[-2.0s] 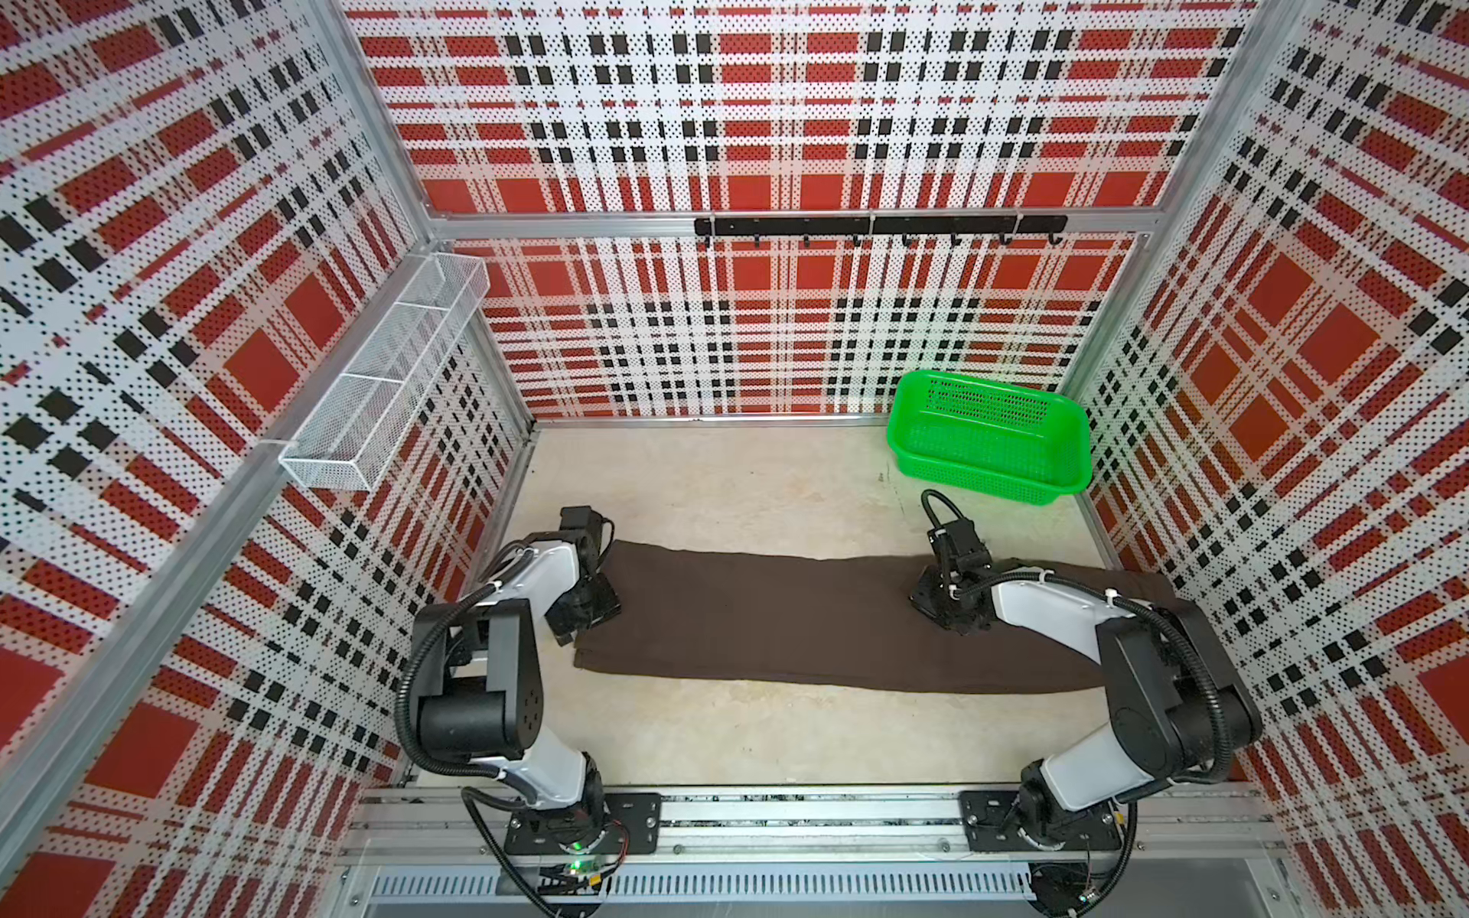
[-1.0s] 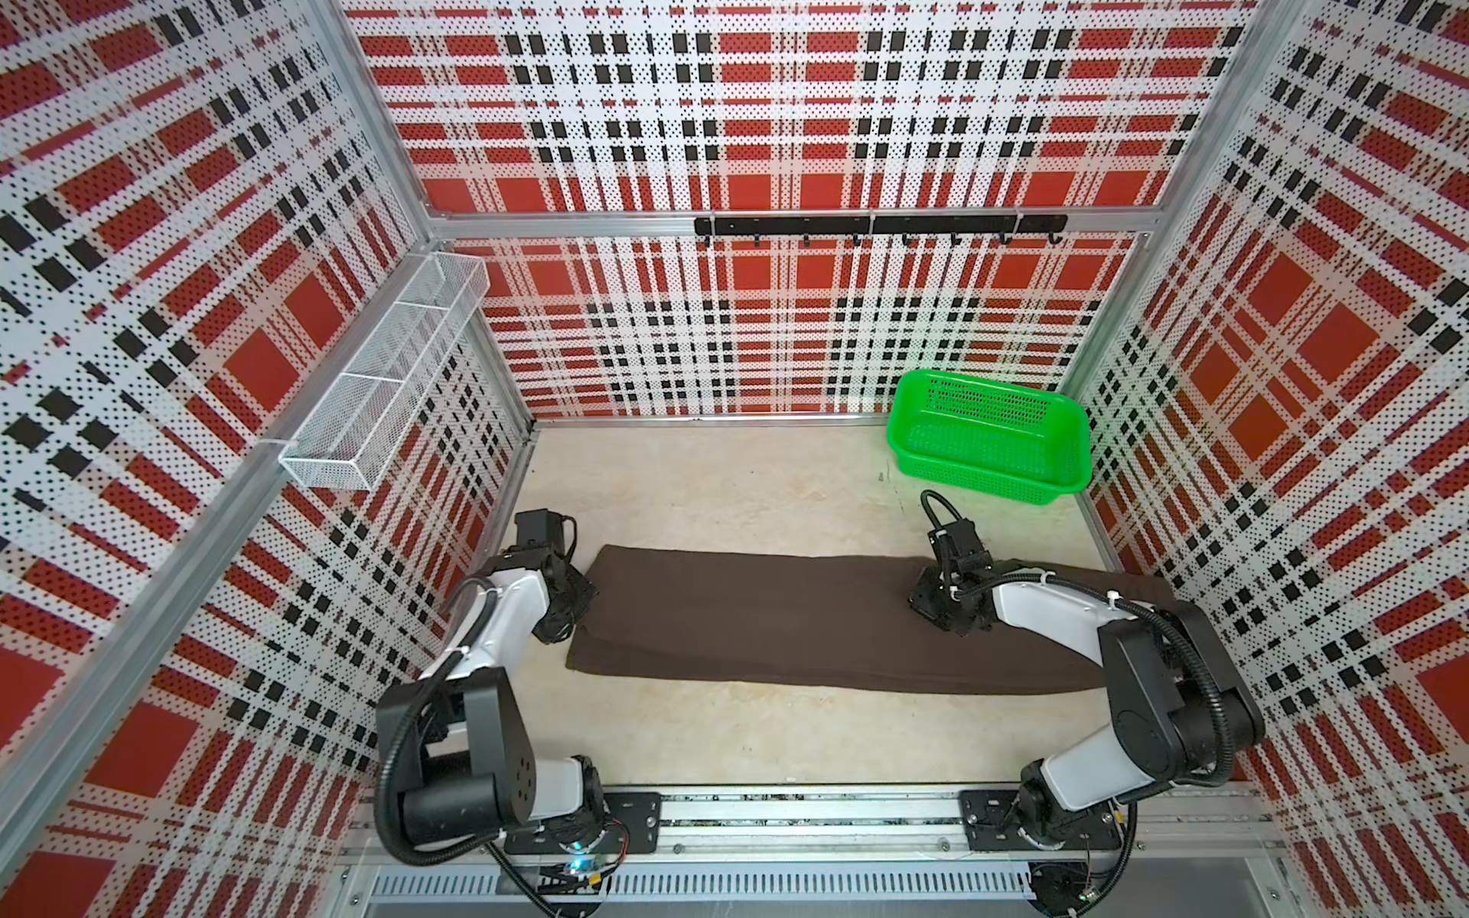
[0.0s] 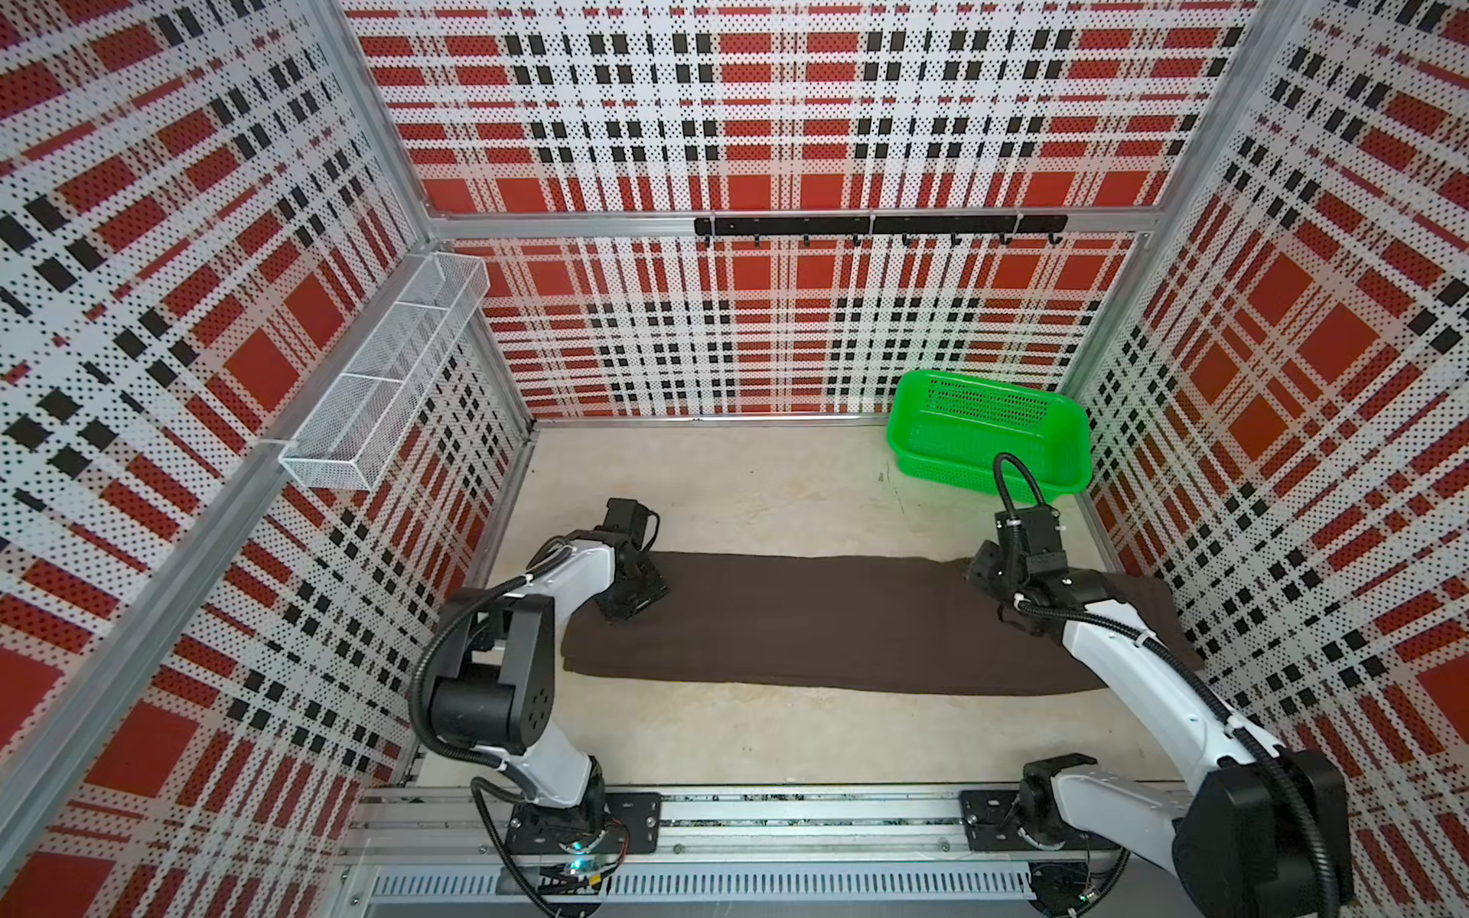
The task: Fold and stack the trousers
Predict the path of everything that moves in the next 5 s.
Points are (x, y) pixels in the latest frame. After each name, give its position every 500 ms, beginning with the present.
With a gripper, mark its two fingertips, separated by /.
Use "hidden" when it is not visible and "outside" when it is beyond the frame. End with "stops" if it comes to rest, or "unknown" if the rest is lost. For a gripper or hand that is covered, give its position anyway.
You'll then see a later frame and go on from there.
brown trousers: (852, 622) (838, 610) (826, 599) (819, 595) (817, 594) (817, 594) (817, 594) (817, 594) (817, 596) (817, 599) (804, 594)
robot's left gripper: (627, 615)/(656, 595) (599, 593)/(627, 574) (580, 572)/(611, 551) (537, 549)/(574, 524) (524, 561)/(567, 540) (526, 556)/(569, 539) (552, 541)/(594, 527) (553, 552)/(594, 535) (559, 562)/(591, 548) (577, 554)/(580, 553) (533, 535)/(537, 533)
robot's right gripper: (975, 562)/(1000, 577) (985, 594)/(1008, 610) (967, 587)/(986, 600) (959, 550)/(980, 560) (900, 570)/(920, 577) (885, 584)/(905, 591) stops

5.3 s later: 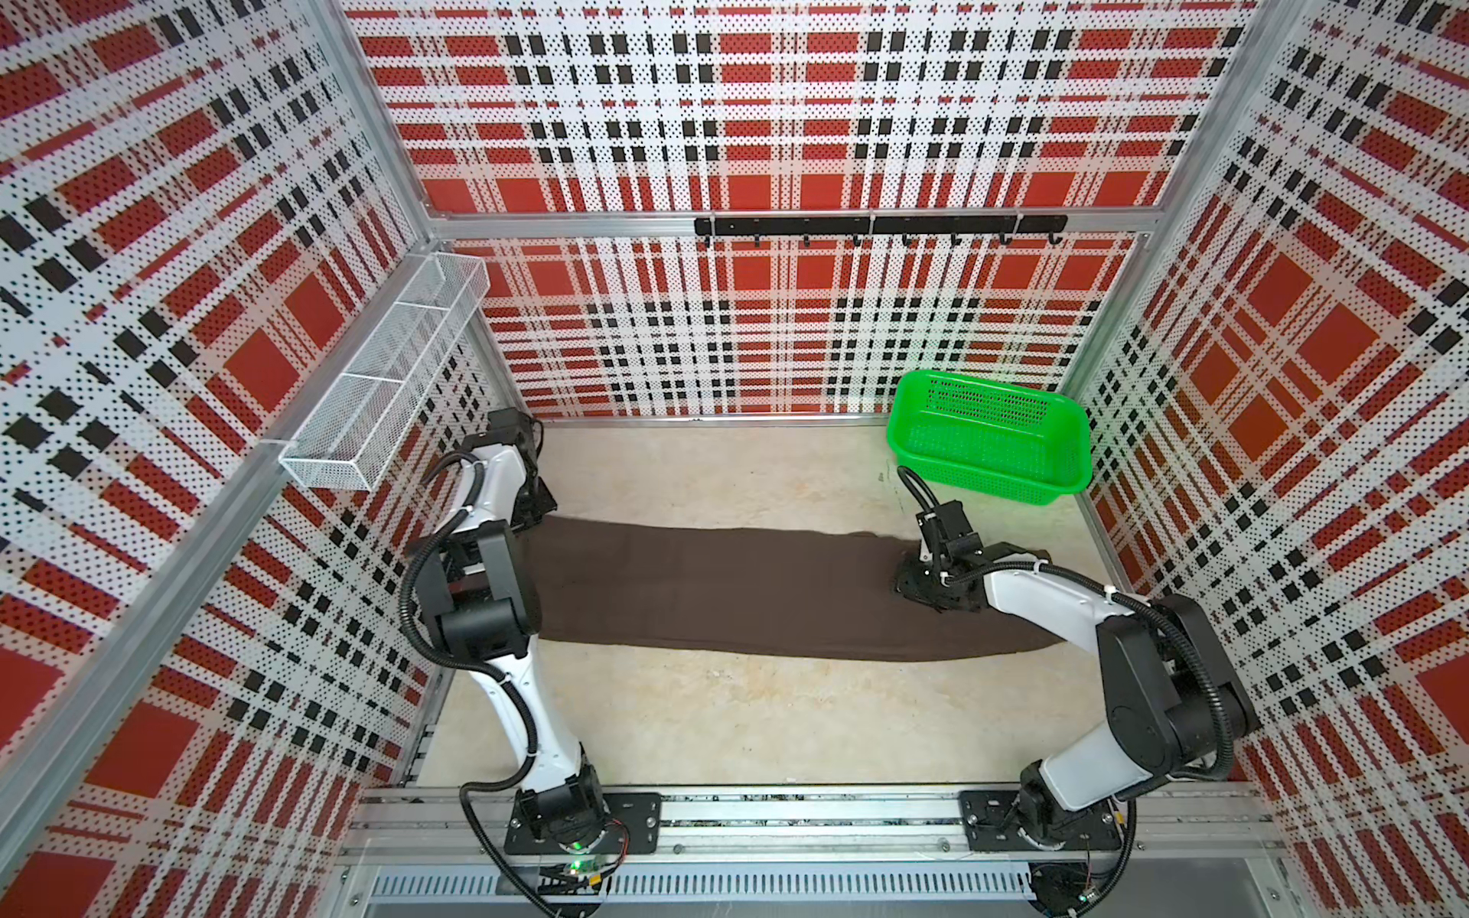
brown trousers: (794, 590) (803, 592) (829, 594) (840, 594) (849, 594) stops
robot's left gripper: (521, 531)/(525, 529) (620, 540)/(624, 538) (701, 517)/(705, 515) (767, 533)/(770, 531) (790, 522)/(793, 520) (798, 538)/(823, 523) (735, 499)/(782, 469) (664, 578)/(707, 546) (668, 584)/(710, 553) (665, 584)/(707, 553) (656, 583)/(698, 552)
robot's right gripper: (892, 582)/(913, 589) (895, 572)/(915, 579) (894, 572)/(915, 579) (896, 570)/(916, 577) (902, 569)/(922, 577) (901, 569)/(922, 577) (841, 543)/(866, 546) (769, 579)/(800, 573) (768, 600)/(802, 587) (788, 605)/(798, 600) (831, 604)/(834, 604)

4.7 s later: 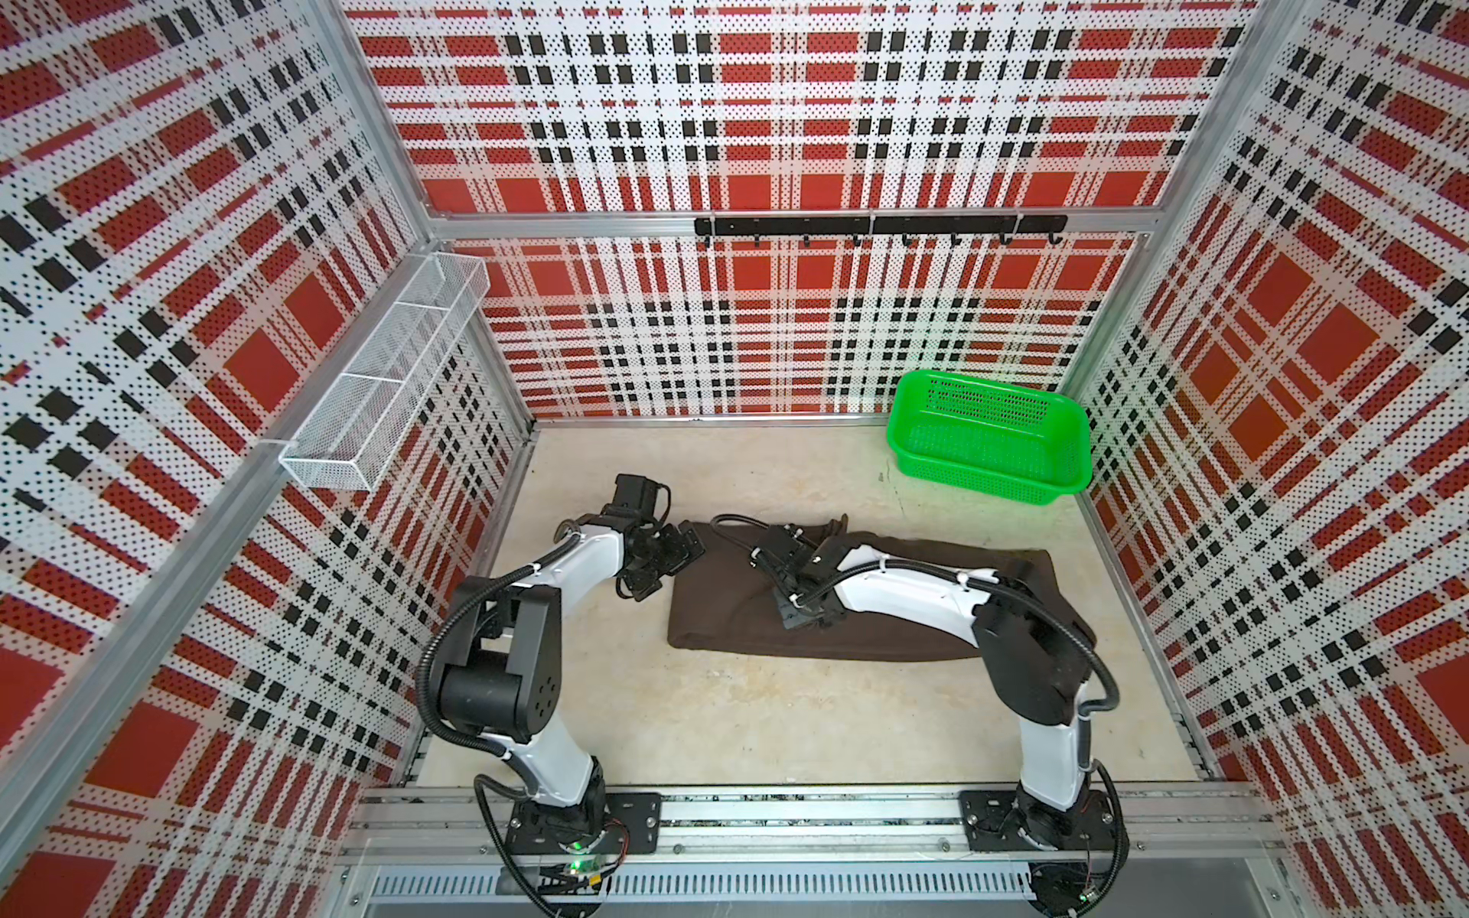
brown trousers: (856, 594) (859, 596) (863, 599) (862, 599) (861, 599) (844, 596) (775, 590) (730, 586) (751, 585) (783, 589) (795, 588)
robot's left gripper: (662, 583)/(704, 552) (655, 584)/(697, 553) (652, 584)/(694, 553) (661, 598)/(706, 571) (690, 608)/(716, 593) (696, 605)/(699, 604) (605, 579)/(609, 577) (562, 562)/(565, 560) (647, 515)/(651, 513) (791, 537)/(795, 537) (855, 557)/(858, 557)
robot's right gripper: (804, 604)/(807, 603) (843, 624)/(852, 624) (841, 587)/(875, 592) (859, 583)/(883, 585) (871, 600)/(890, 602) (871, 576)/(892, 580) (907, 572)/(931, 580) (894, 570)/(920, 580) (877, 578)/(891, 584) (870, 577)/(880, 582) (869, 579)/(878, 584)

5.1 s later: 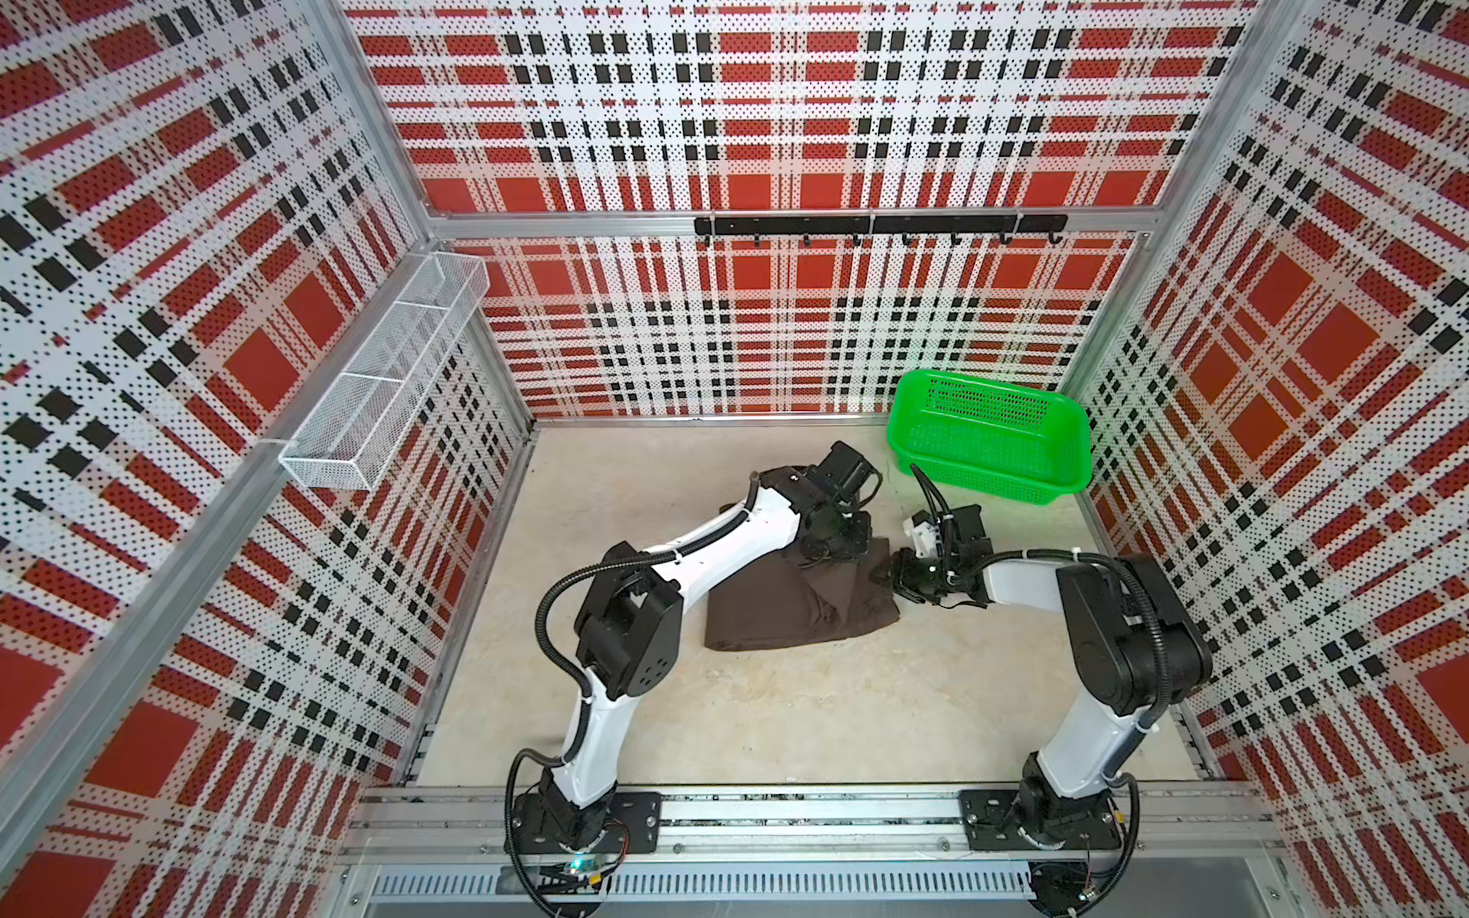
brown trousers: (796, 588) (799, 585) (802, 585) (798, 582) (785, 575) (772, 568) (767, 567) (767, 567) (751, 557) (710, 534) (684, 519)
robot's left gripper: (859, 556)/(862, 556) (870, 565)/(874, 565) (868, 562)/(897, 559) (817, 539)/(848, 533) (734, 599)/(766, 587) (705, 591)/(742, 578) (704, 533)/(759, 520) (748, 576)/(802, 570) (726, 574)/(777, 569) (686, 528)/(734, 527) (685, 553)/(736, 544)
robot's right gripper: (869, 579)/(878, 584) (869, 579)/(878, 584) (877, 573)/(893, 581) (876, 517)/(891, 520) (872, 593)/(892, 597) (839, 584)/(856, 585) (837, 556)/(868, 557) (878, 554)/(911, 556) (878, 568)/(910, 571) stops

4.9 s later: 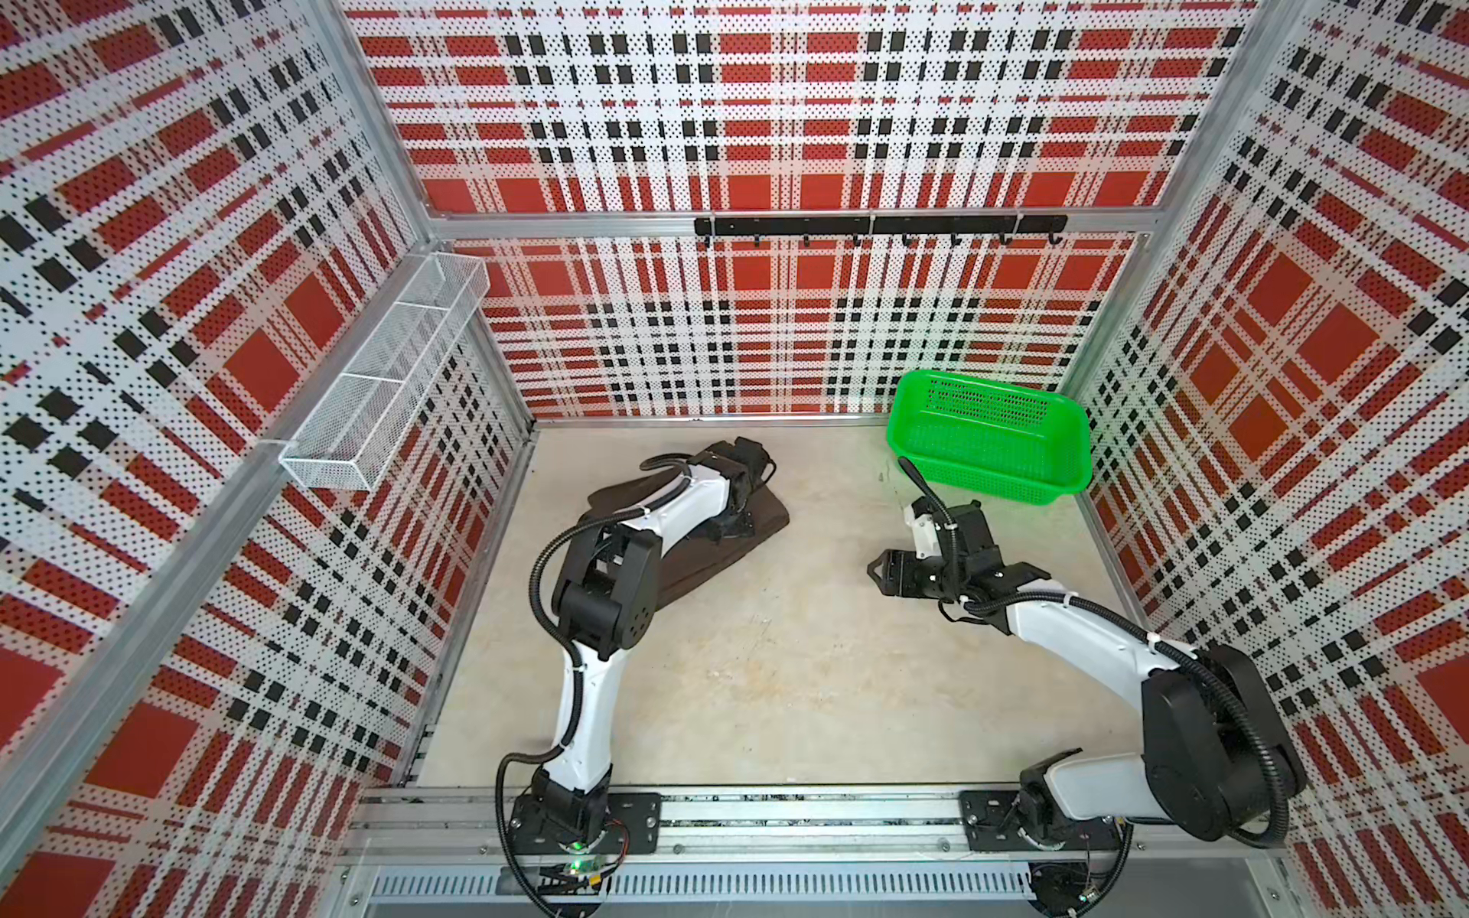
brown trousers: (686, 521) (673, 511) (656, 491) (637, 463) (629, 450) stops
robot's left gripper: (682, 536)/(731, 532) (678, 590)/(723, 562) (635, 551)/(679, 528) (602, 522)/(649, 507) (595, 498)/(641, 484) (575, 468)/(633, 442) (554, 545)/(606, 511) (522, 561)/(573, 522) (509, 585)/(561, 545) (540, 551)/(596, 527) (545, 547)/(601, 526)
robot's right gripper: (869, 569)/(900, 571) (867, 569)/(898, 572) (867, 569)/(897, 571) (865, 565)/(894, 567) (865, 560)/(895, 562) (908, 528)/(960, 524) (979, 529)/(1040, 537) stops

